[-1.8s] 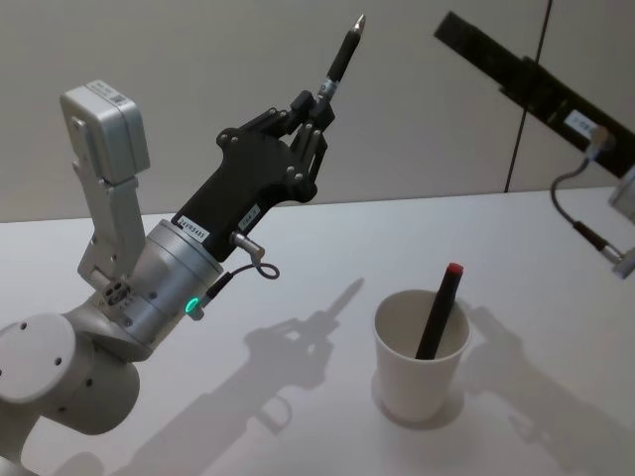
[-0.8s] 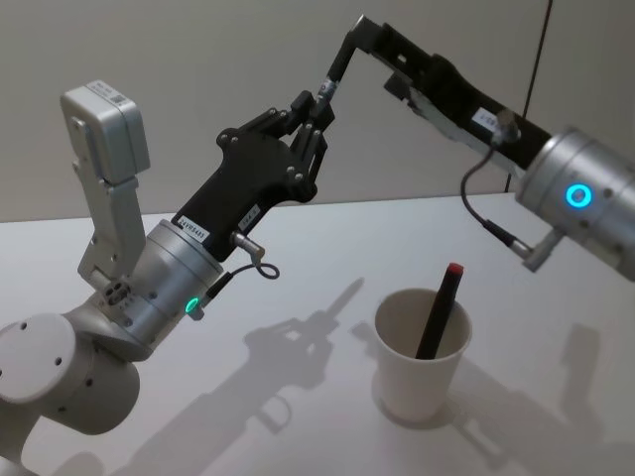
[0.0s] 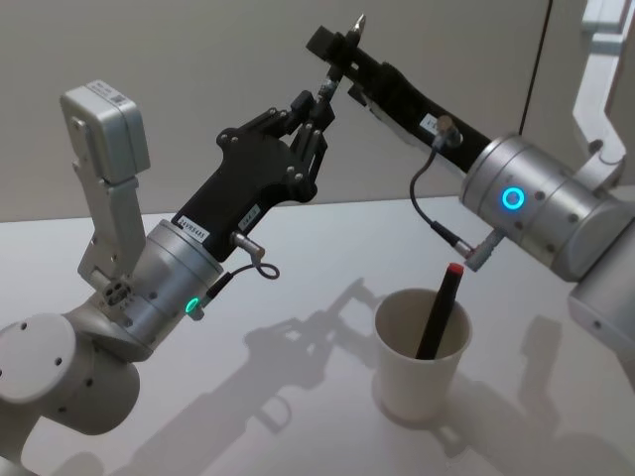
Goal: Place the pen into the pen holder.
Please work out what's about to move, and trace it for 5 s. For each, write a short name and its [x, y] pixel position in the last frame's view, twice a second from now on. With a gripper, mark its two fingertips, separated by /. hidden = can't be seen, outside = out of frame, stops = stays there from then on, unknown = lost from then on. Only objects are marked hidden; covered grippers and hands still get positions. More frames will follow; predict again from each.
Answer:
black ballpoint pen: [325, 92] [325, 92] [325, 92] [325, 92] [325, 92] [325, 91] [326, 89] [328, 85] [383, 39] [464, 21] [454, 67]
robot's left gripper: [314, 105]/[326, 110] [314, 105]/[326, 110] [315, 105]/[326, 110] [314, 105]/[326, 110] [315, 105]/[326, 110] [315, 105]/[326, 110] [314, 104]/[328, 110] [299, 93]/[349, 116] [289, 90]/[359, 122] [245, 81]/[316, 112] [147, 54]/[223, 82]
robot's right gripper: [319, 35]/[359, 79] [315, 38]/[356, 82] [306, 36]/[347, 81] [304, 38]/[342, 79] [313, 48]/[333, 69] [323, 58]/[329, 64] [322, 58]/[329, 64] [323, 55]/[329, 62] outside/[390, 2] outside [468, 2]/[476, 5]

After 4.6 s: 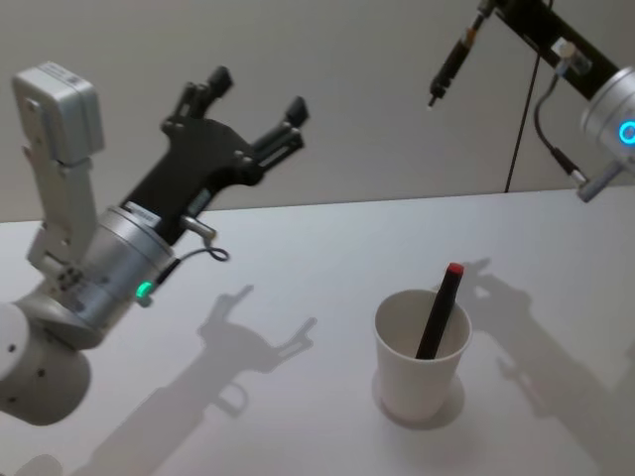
black ballpoint pen: [480, 19] [447, 79] [414, 140] [387, 194] [387, 225] [386, 255] [389, 281] [398, 299] [407, 317] [411, 330] [411, 330]
robot's left gripper: [229, 77]/[301, 108] [128, 49]/[206, 77] [80, 31]/[163, 59] [65, 25]/[149, 53] [60, 23]/[144, 51] stops
robot's right gripper: outside [455, 14]/[464, 16] [391, 83]/[400, 80] [361, 179]/[369, 173] [372, 271]/[379, 262] [368, 273]/[375, 263] [357, 256]/[364, 247] [354, 273]/[366, 257] [342, 292]/[376, 246] [351, 276]/[401, 213] [426, 203]/[488, 146]

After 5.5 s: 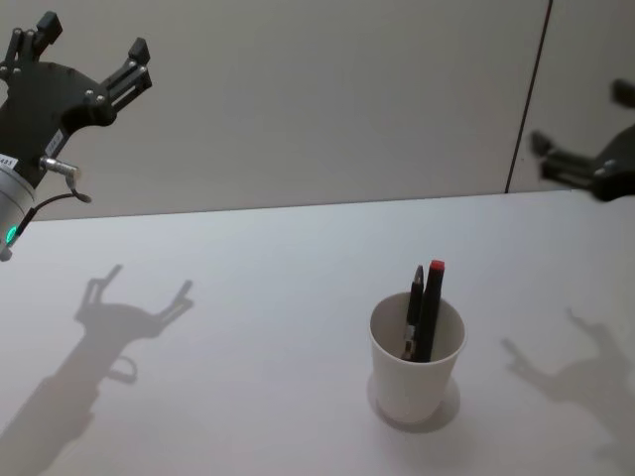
robot's left gripper: [58, 23]/[143, 51] [118, 71]/[195, 99] [228, 146]/[294, 177] [263, 167]/[327, 199] stops
robot's right gripper: [533, 139]/[613, 86] outside outside outside outside outside outside outside [599, 155]/outside [540, 193]/[613, 172] [490, 219]/[558, 198]

